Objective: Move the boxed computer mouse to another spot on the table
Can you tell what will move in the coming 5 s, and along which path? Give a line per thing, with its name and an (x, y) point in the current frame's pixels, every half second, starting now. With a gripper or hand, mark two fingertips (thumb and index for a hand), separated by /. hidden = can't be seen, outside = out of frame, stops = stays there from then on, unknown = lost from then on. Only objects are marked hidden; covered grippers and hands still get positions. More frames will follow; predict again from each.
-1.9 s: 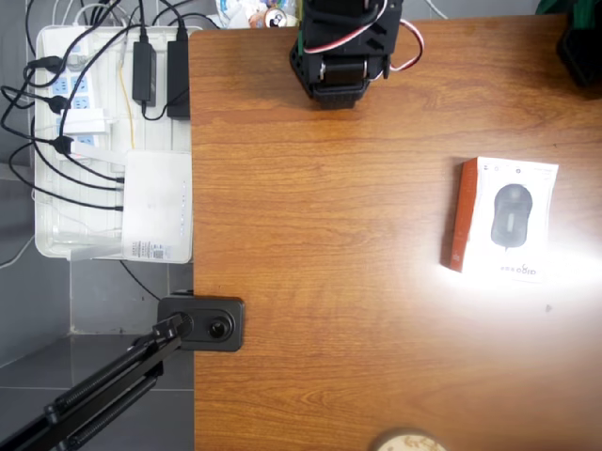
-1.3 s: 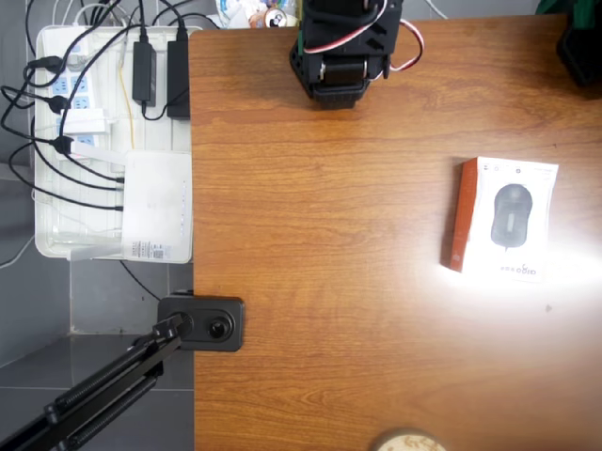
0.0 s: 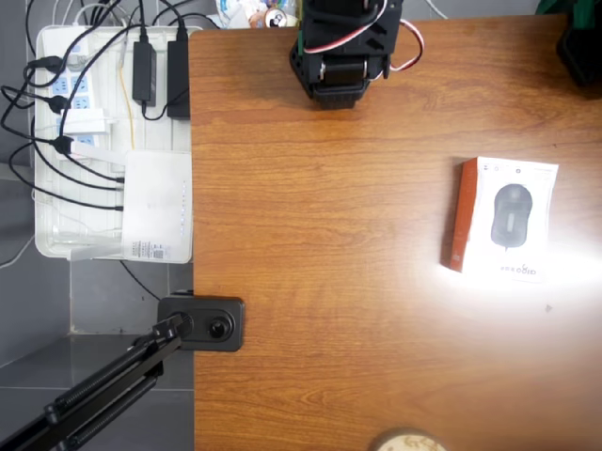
black robot gripper: (342, 73)/(342, 83) (342, 73)/(342, 83) (342, 73)/(342, 83) (342, 73)/(342, 83) (345, 45)/(345, 54) (474, 132)/(479, 141) (553, 205)/(565, 218) (511, 198)/(537, 215) (465, 165)/(572, 205) (437, 167)/(554, 219) (448, 179)/(559, 233)

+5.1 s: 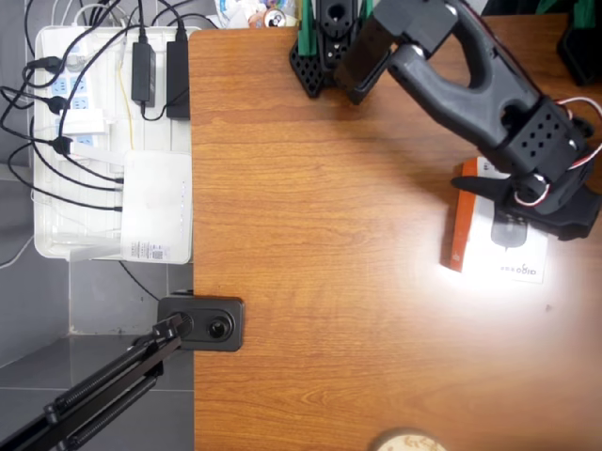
boxed computer mouse: (505, 219) (512, 229) (452, 369) (300, 245) (256, 210) (252, 211) (256, 207) stops
black robot gripper: (451, 181)/(562, 236) (471, 187)/(560, 218) (438, 307)/(493, 348) (308, 210)/(309, 269) (272, 183)/(262, 245) (268, 187)/(256, 255) (269, 191)/(251, 274) (287, 163)/(272, 233) (318, 114)/(311, 152) (343, 75)/(343, 86) (343, 73)/(343, 83)
human hand: outside outside outside (600, 193)/(583, 179) (597, 210)/(571, 183) (595, 224)/(563, 186) outside outside outside outside outside

